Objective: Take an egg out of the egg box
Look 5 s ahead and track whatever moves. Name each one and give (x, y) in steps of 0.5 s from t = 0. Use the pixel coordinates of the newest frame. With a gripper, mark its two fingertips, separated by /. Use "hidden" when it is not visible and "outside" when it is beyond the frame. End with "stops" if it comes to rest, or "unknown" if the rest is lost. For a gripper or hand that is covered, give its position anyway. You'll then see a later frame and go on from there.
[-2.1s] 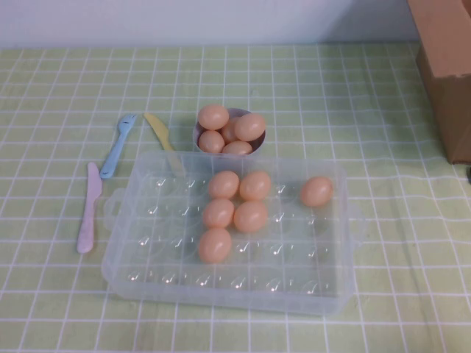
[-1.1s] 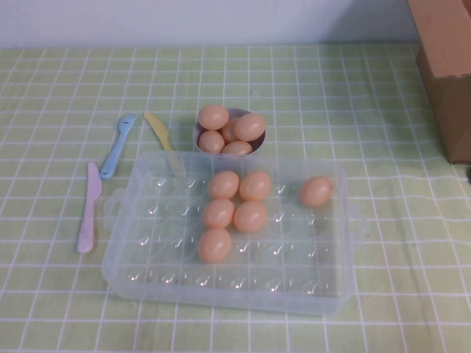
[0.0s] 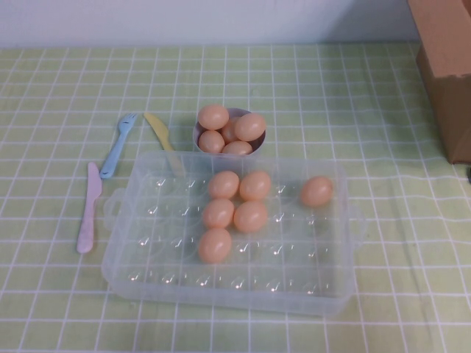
robot's right gripper: outside (413, 258)/(413, 258) (276, 235)/(281, 232) (236, 222)/(275, 213) (236, 213)/(273, 206) (238, 216)/(272, 206) (231, 227)/(262, 212) (230, 228)/(263, 211) (233, 227)/(265, 208) (236, 229)/(263, 213) (239, 215)/(264, 200)

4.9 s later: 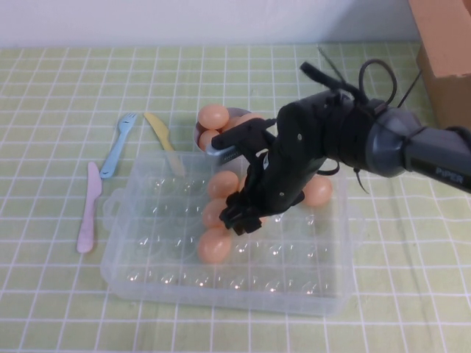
brown egg: (251, 213) hidden hidden hidden (228, 126) stops
robot's right gripper: (239, 226)/(264, 212) (218, 134)/(245, 118) (191, 125)/(217, 112) (208, 131)/(235, 122) (212, 128)/(238, 119) (213, 135)/(240, 126) (212, 136)/(244, 125) (221, 126)/(240, 118) (251, 117)/(252, 117) (398, 193)/(398, 193) (425, 233)/(425, 233)

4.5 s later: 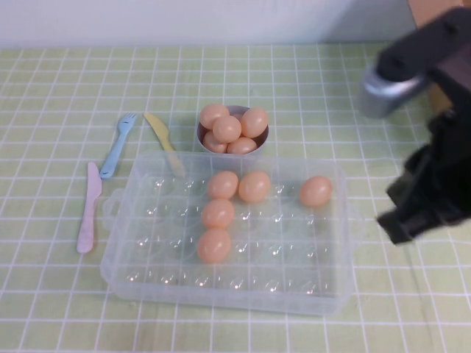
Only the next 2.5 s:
robot's right gripper: (398, 193)/(398, 193) (425, 233)/(425, 233) outside outside outside outside

